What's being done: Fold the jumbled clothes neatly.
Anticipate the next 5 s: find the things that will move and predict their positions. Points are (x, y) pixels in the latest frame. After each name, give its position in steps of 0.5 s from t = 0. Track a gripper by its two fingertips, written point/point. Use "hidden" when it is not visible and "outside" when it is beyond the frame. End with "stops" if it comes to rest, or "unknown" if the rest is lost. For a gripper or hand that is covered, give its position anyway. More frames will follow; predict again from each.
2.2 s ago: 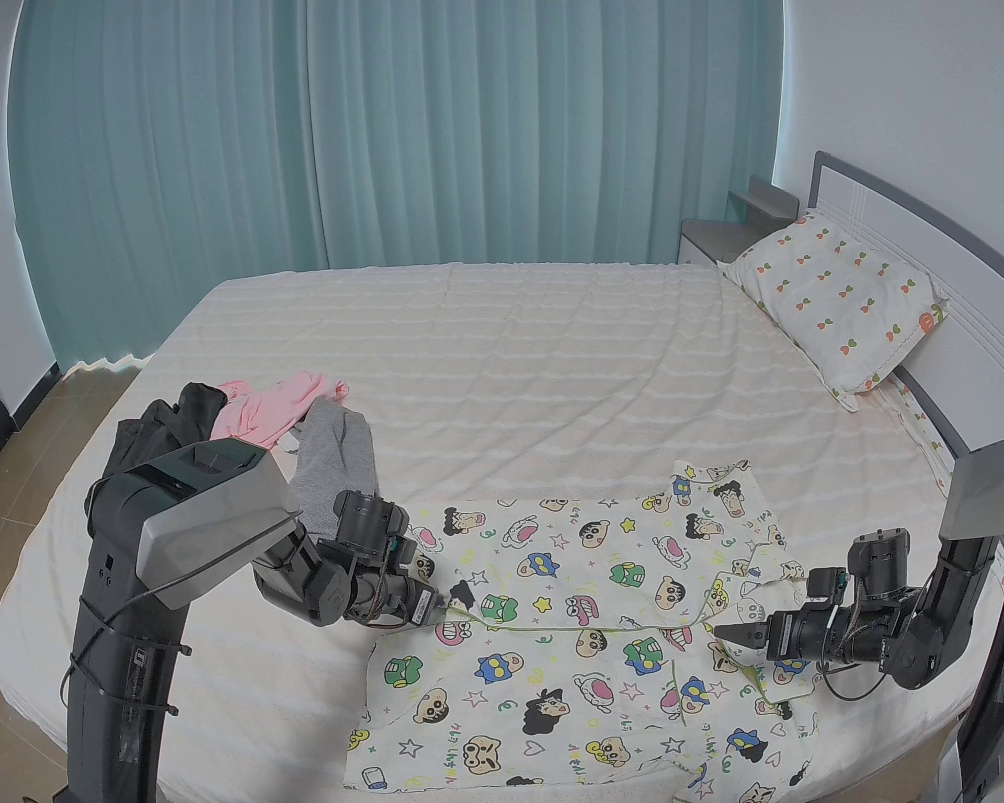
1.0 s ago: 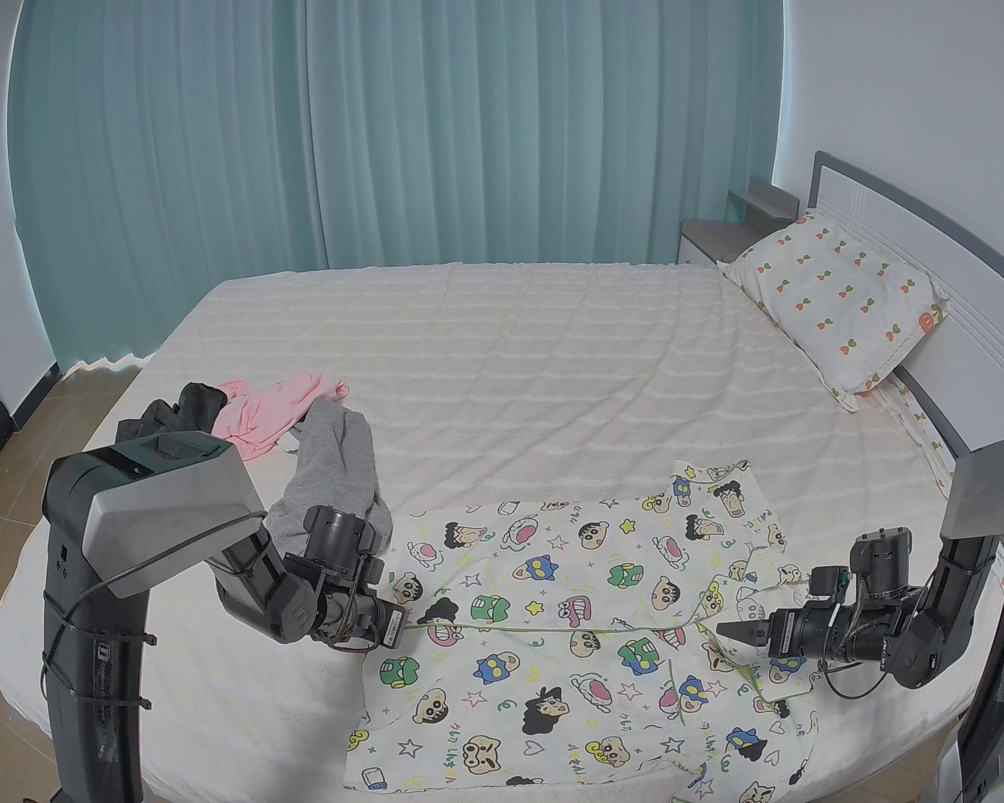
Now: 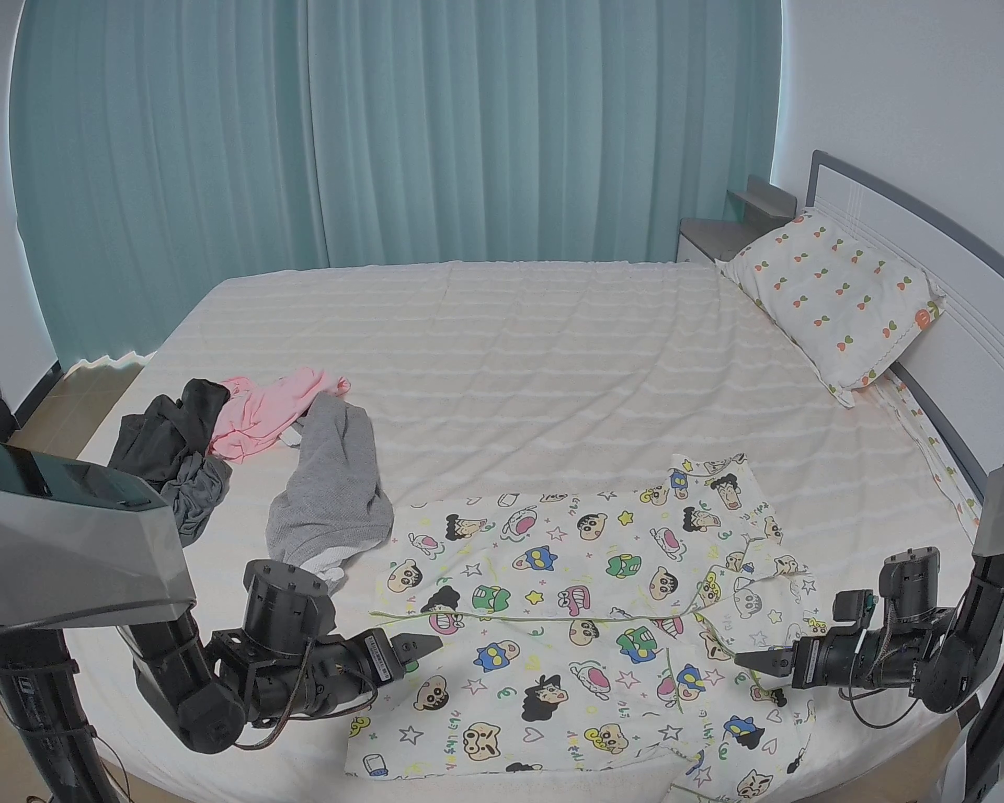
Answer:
white cartoon-print pajama shirt: (588, 629) (589, 586) (590, 566) stops
robot's left gripper: (372, 675)/(435, 647) (387, 699)/(446, 659) (366, 707)/(434, 675) (372, 693)/(440, 662) (356, 676)/(422, 647) (378, 667)/(396, 659) (383, 665)/(385, 664) (368, 663)/(371, 661) stops
robot's right gripper: (740, 656)/(787, 653) (739, 666)/(786, 664) (727, 651)/(773, 653) (721, 657)/(767, 659) (719, 659)/(766, 660) (718, 661)/(765, 662) (738, 668)/(785, 665) (739, 686)/(786, 683) (720, 681)/(767, 675) (718, 660)/(742, 656) (740, 667)/(742, 667)

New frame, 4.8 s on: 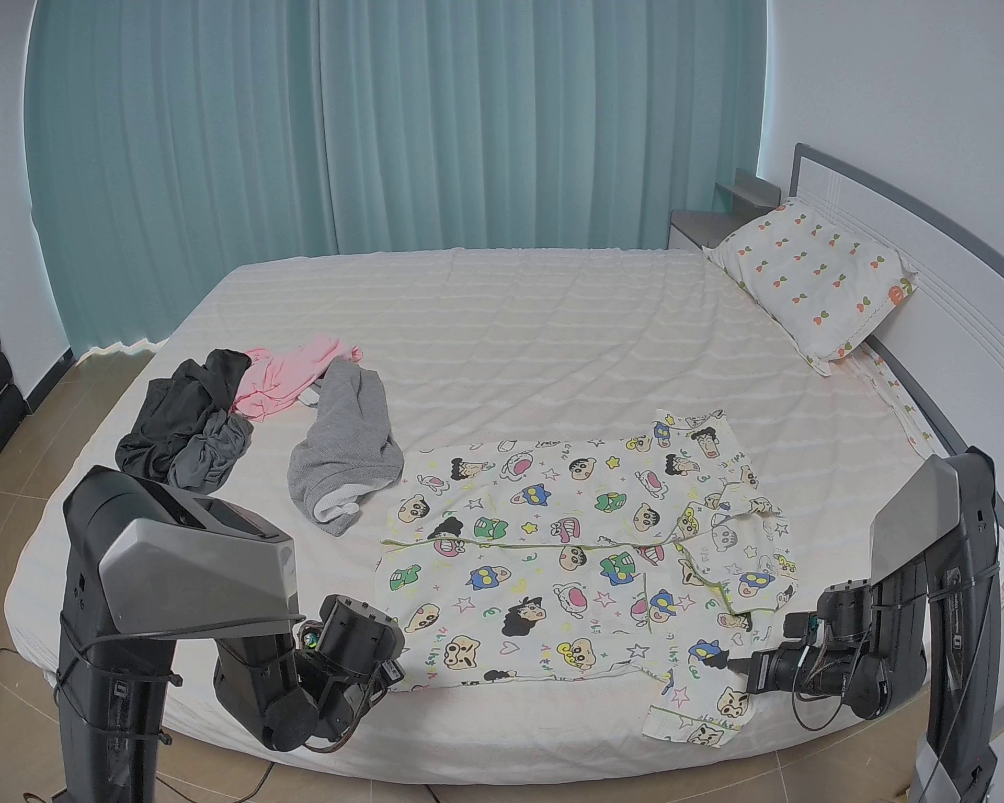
white cartoon-print pajama shirt: (587, 566) (587, 566) (587, 566) (587, 566) (588, 565) (592, 556) (596, 541) (594, 521) (593, 513) stops
robot's left gripper: (362, 662)/(365, 661) (367, 658)/(370, 656) (366, 665)/(369, 663) (371, 670)/(373, 668) (369, 638)/(371, 637) (373, 596)/(375, 595) (380, 560)/(383, 559) (382, 533)/(385, 532) (397, 523)/(400, 521) (413, 520)/(416, 519) (405, 505)/(425, 490)
robot's right gripper: (732, 664)/(734, 664) (742, 673)/(744, 673) (743, 659)/(745, 658) (744, 664)/(745, 663) (751, 654)/(752, 653) (755, 624)/(757, 624) (764, 566)/(765, 566) (763, 522)/(764, 522) (759, 498)/(761, 499) stops

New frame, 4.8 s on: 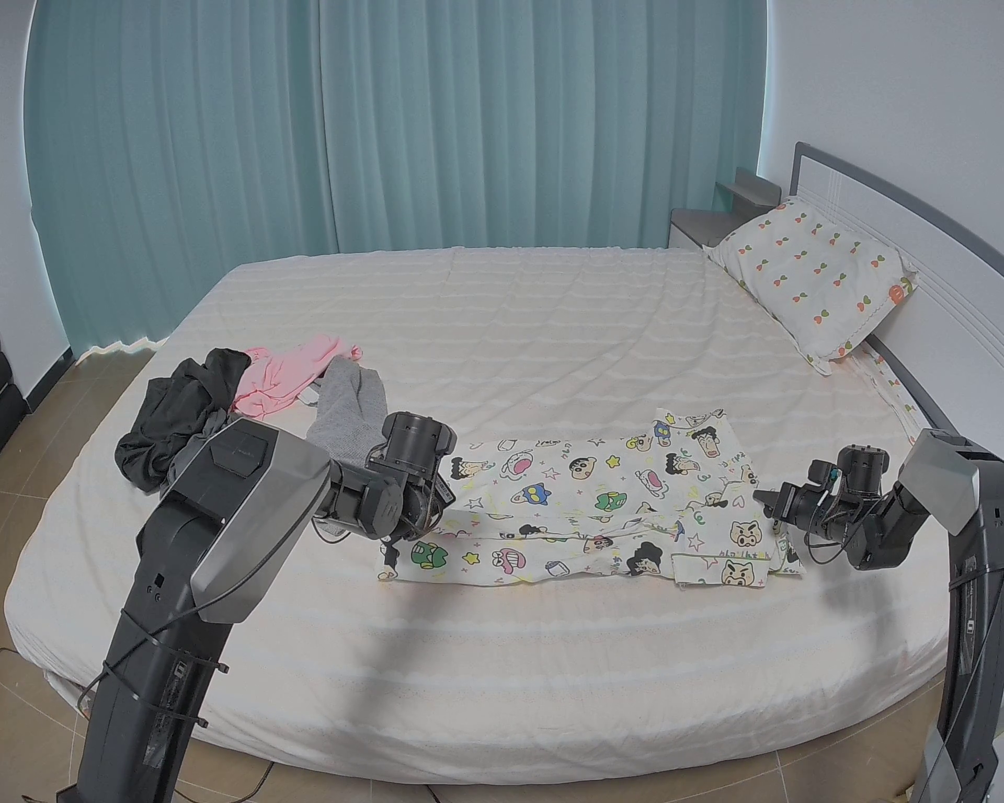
white cartoon-print pajama shirt: (593, 508) (593, 507) (593, 507) (593, 507) (595, 532) (597, 550) stops
robot's left gripper: (416, 506)/(419, 504) (378, 517)/(429, 478) (343, 528)/(391, 484) (343, 590)/(392, 540) (380, 608)/(422, 546) (390, 616)/(429, 555) (391, 611)/(427, 551) (388, 614)/(424, 557) (389, 619)/(427, 563) stops
robot's right gripper: (756, 494)/(758, 495) (758, 489)/(759, 490) (744, 481)/(776, 494) (774, 490)/(805, 509) (751, 530)/(782, 556) (674, 536)/(711, 564) (590, 496)/(634, 532) (549, 530)/(597, 566) (545, 548)/(597, 583) (541, 566)/(599, 598) (545, 511)/(597, 547)

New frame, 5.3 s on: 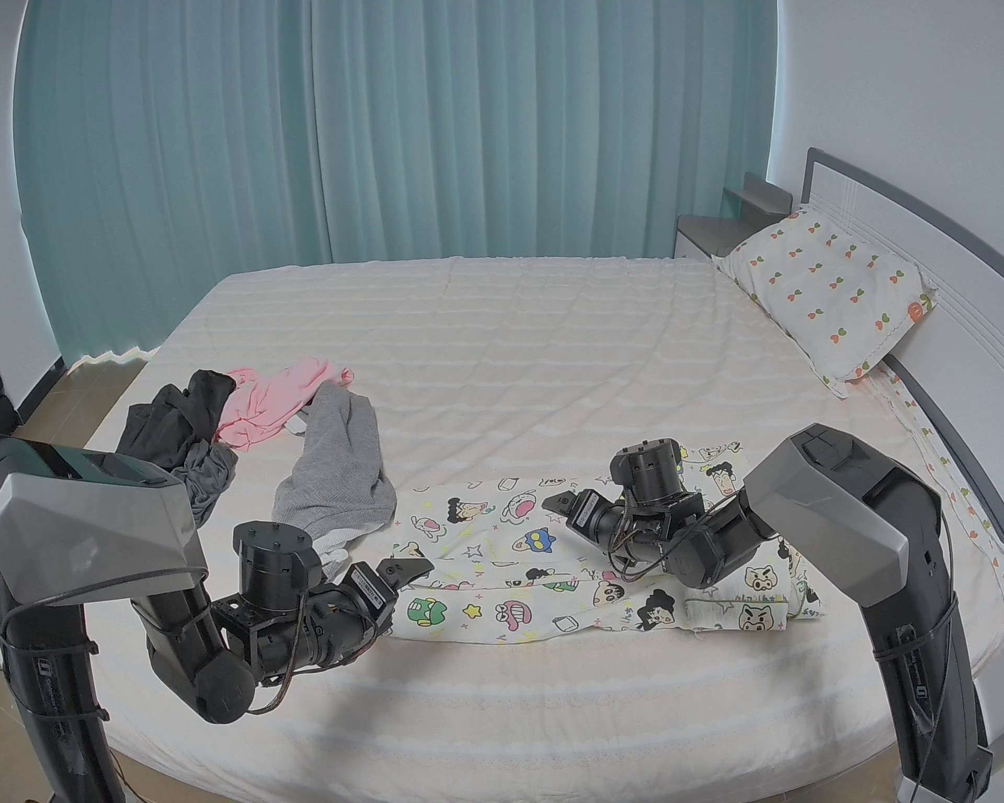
robot's left gripper: (388, 621)/(427, 567) (388, 621)/(427, 567) (389, 621)/(428, 567) (389, 621)/(428, 567) (388, 621)/(428, 567) (389, 619)/(428, 565) (406, 602)/(453, 549) (425, 591)/(482, 546) (423, 585)/(483, 547) (399, 521)/(454, 482) (374, 506)/(427, 466)
robot's right gripper: (549, 506)/(599, 541) (547, 546)/(602, 578) (536, 564)/(595, 593) (535, 528)/(590, 557) (530, 502)/(581, 531) (539, 526)/(595, 553) (593, 524)/(645, 558) (676, 545)/(716, 578) (684, 551)/(724, 584) (684, 555)/(724, 588) (684, 559)/(724, 592)

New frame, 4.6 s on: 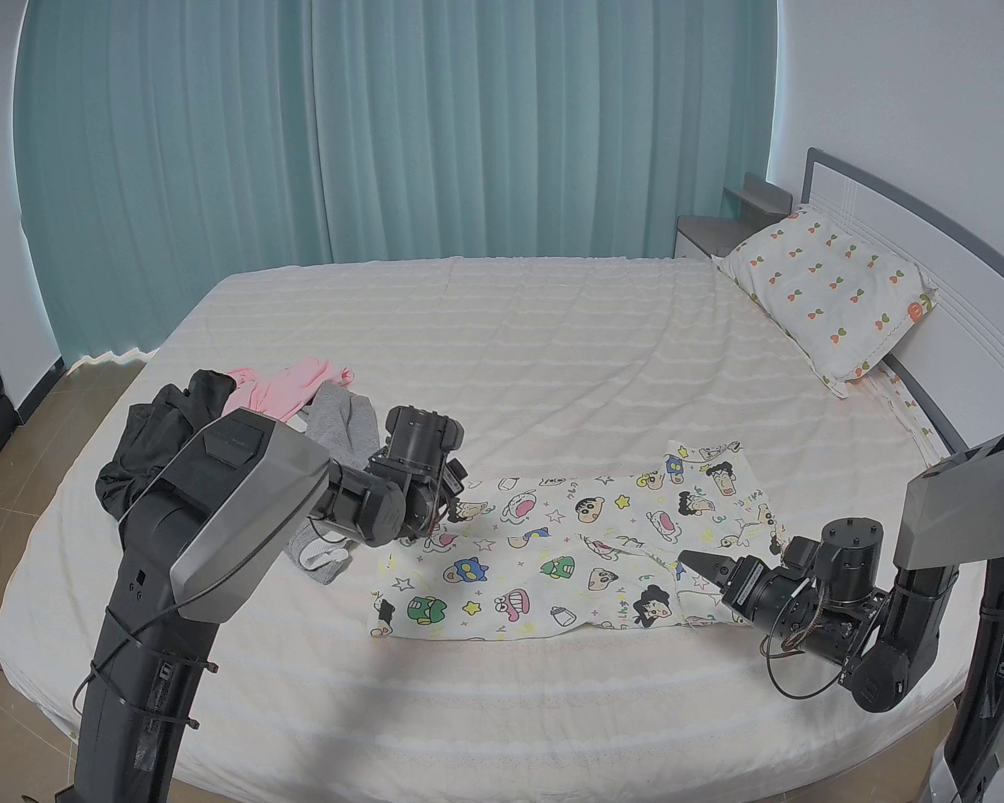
robot's left gripper: (395, 506)/(449, 466) (377, 514)/(432, 476) (362, 543)/(423, 534) (388, 565)/(449, 565) (388, 574)/(449, 575) (378, 569)/(438, 568) (384, 573)/(444, 572) (403, 585)/(406, 584) (393, 588)/(396, 588) stops
robot's right gripper: (684, 556)/(724, 588) (684, 560)/(724, 593) (683, 566)/(723, 598) (680, 571)/(721, 602) (679, 572)/(720, 604) (679, 573)/(720, 604) (678, 575)/(720, 606) (678, 576)/(719, 607) (680, 576)/(721, 607) (737, 551)/(777, 573) (753, 514)/(792, 524)

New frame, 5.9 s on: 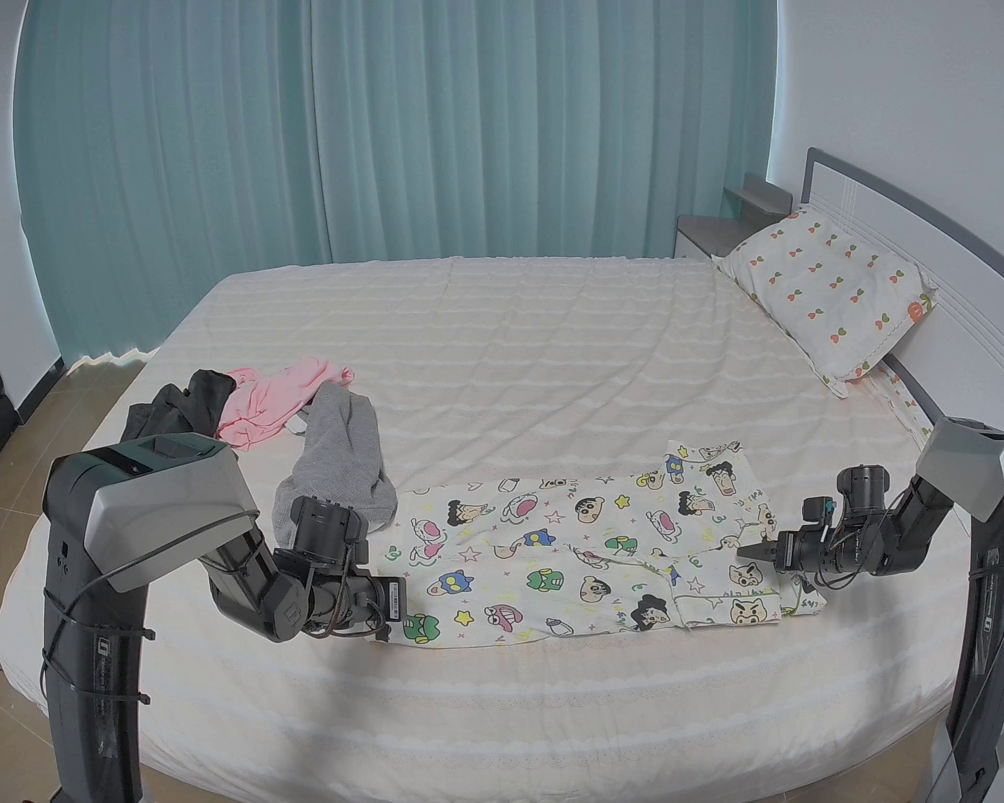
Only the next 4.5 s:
white cartoon-print pajama shirt: (595, 554) (594, 558) (593, 562) (593, 565) (593, 565) (593, 565) (593, 565) (594, 573) (594, 583) (566, 587)
robot's left gripper: (394, 598)/(397, 598) (389, 607)/(392, 607) (383, 622)/(385, 622) (377, 636)/(380, 637) (381, 638)/(384, 638) (350, 634)/(411, 640) (346, 615)/(409, 593) (392, 600)/(444, 557) (399, 619)/(449, 575) (399, 619)/(449, 575)
robot's right gripper: (743, 551)/(762, 551) (760, 555)/(761, 555) (766, 561)/(768, 561) (766, 574)/(767, 574) (765, 568)/(766, 568) (752, 560)/(785, 564) (789, 537)/(823, 548) (794, 530)/(827, 545) (782, 550)/(815, 564) (776, 555)/(810, 569)

